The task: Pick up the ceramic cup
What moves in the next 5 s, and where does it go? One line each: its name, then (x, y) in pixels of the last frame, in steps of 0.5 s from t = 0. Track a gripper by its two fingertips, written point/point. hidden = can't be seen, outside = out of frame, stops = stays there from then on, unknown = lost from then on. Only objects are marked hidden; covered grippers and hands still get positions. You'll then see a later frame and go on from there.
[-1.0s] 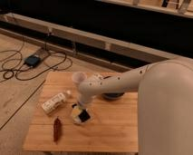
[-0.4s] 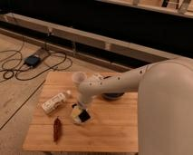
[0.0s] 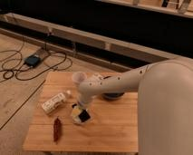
robot's right gripper: (73, 119)/(87, 106) (73, 119)/(87, 106) (73, 119)/(87, 106) (73, 119)/(87, 106) (73, 119)/(87, 106) (73, 119)/(87, 106) (74, 111)/(86, 98) (72, 98)/(82, 83) (70, 94)/(79, 79) (72, 95)/(81, 81) (75, 93)/(79, 86)

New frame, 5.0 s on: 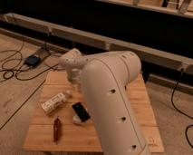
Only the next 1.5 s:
white ceramic cup: (80, 82) (80, 81) (79, 74) (79, 70)
robot's right gripper: (75, 93)/(79, 86) (76, 86)/(77, 85) (77, 81)/(77, 80) (77, 78)/(77, 77)

